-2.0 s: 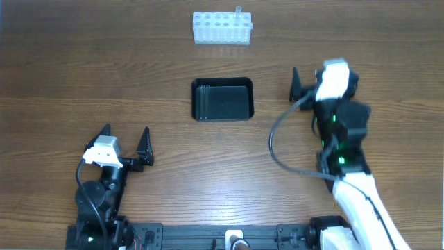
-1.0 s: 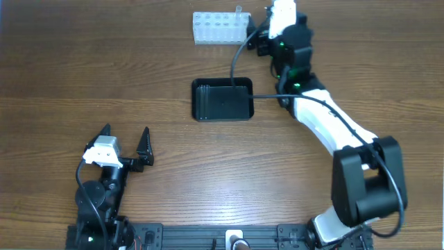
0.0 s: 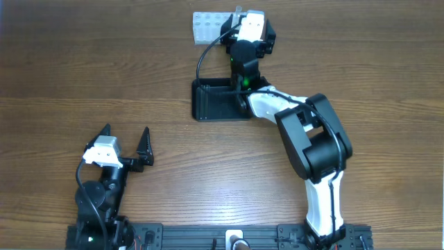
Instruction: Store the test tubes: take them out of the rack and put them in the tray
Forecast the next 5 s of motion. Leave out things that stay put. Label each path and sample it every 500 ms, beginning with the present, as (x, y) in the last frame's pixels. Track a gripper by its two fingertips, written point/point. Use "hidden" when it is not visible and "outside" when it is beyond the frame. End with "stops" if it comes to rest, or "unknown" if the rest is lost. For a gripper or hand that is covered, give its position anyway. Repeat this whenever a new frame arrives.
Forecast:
robot's right gripper: (233, 16)/(266, 20) (230, 11)/(262, 16) (223, 10)/(252, 12) (225, 13)/(246, 14) (227, 16)/(244, 16) (228, 17)/(242, 17) (229, 17)/(241, 17) (231, 17)/(239, 17) (232, 17)/(238, 17) (234, 17)/(237, 17) (236, 17)/(237, 17)

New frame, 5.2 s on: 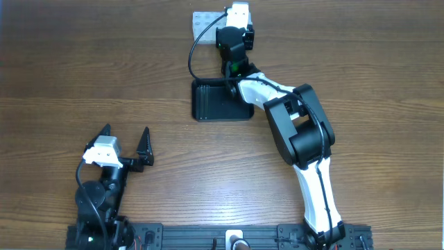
clear test tube: hidden hidden hidden hidden (227, 72) (223, 84) (223, 100) (223, 102) (223, 103) (222, 104) (225, 108)
robot's right gripper: (236, 15)/(236, 15) (236, 5)/(236, 5) outside (244, 11)/(245, 11) (235, 45)/(236, 45) (225, 62)/(226, 62) (229, 84)/(229, 84) (227, 84)/(227, 84) (226, 84)/(228, 85) (220, 82)/(232, 86) (213, 70)/(235, 77)

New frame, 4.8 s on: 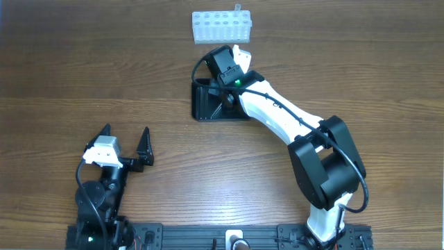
clear test tube: (222, 105) (227, 111) (227, 118) stops
robot's right gripper: (218, 81)/(235, 86) (217, 25)/(242, 34) outside outside outside (229, 1)/(249, 0) (230, 5)/(248, 4) (229, 5)/(246, 5) (230, 5)/(244, 4) stops

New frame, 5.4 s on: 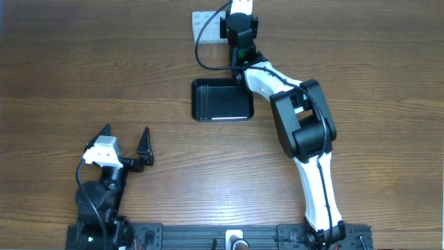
clear test tube: hidden hidden hidden hidden hidden hidden hidden hidden hidden (241, 57) (238, 72)
robot's right gripper: (234, 5)/(240, 5) (235, 5)/(239, 5) (236, 5)/(238, 5) (235, 4)/(236, 4) (235, 5)/(237, 5) outside outside outside outside (244, 38)/(246, 38) (236, 71)/(237, 71)

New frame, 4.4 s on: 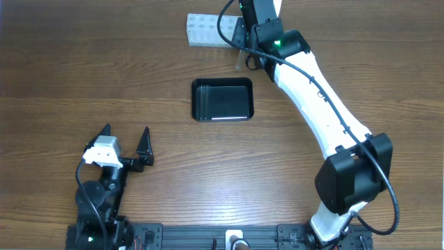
clear test tube: (242, 53) (238, 69) (235, 85) (231, 101) (233, 102) stops
robot's right gripper: (246, 33)/(248, 33) (236, 68)/(238, 68) (235, 73)/(237, 73) (235, 80)/(236, 81) (233, 82)/(235, 82) (225, 81)/(243, 85) (213, 54)/(244, 61) outside (295, 76)/(342, 62) (304, 115)/(347, 108) (298, 127)/(339, 118)

